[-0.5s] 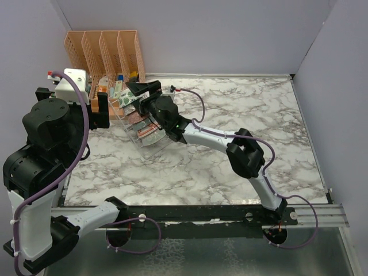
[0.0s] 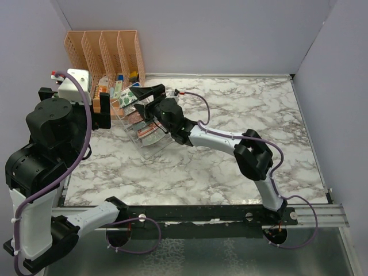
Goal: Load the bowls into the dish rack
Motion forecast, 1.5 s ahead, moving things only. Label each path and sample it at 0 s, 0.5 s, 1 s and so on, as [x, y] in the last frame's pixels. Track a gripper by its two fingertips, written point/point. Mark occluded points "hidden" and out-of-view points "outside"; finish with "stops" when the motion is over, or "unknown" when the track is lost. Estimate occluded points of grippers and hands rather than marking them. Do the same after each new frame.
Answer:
robot's left gripper: [70, 100]/[105, 103] [75, 97]/[109, 101] [112, 96]/[141, 96] [133, 98]/[158, 94]
robot's right gripper: [132, 89]/[135, 105] [139, 100]/[147, 116] [166, 111]/[186, 116] [193, 127]/[217, 125]

